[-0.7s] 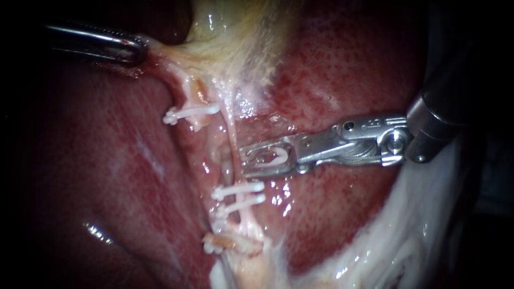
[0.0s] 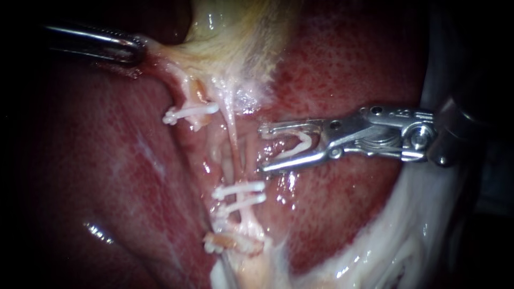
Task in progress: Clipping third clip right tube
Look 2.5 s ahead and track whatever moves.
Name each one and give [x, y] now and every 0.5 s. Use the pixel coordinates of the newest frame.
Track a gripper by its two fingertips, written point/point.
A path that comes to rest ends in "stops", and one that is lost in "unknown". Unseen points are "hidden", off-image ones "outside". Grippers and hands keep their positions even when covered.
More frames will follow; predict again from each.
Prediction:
white surgical clip: [288, 147] [269, 148] [251, 149] [235, 150] [231, 151] [230, 149]
right gripper: [260, 129]/[259, 169] [239, 131]/[241, 170] [218, 133]/[223, 171] [201, 136]/[209, 172] [196, 141]/[203, 170] [196, 146]/[200, 161]

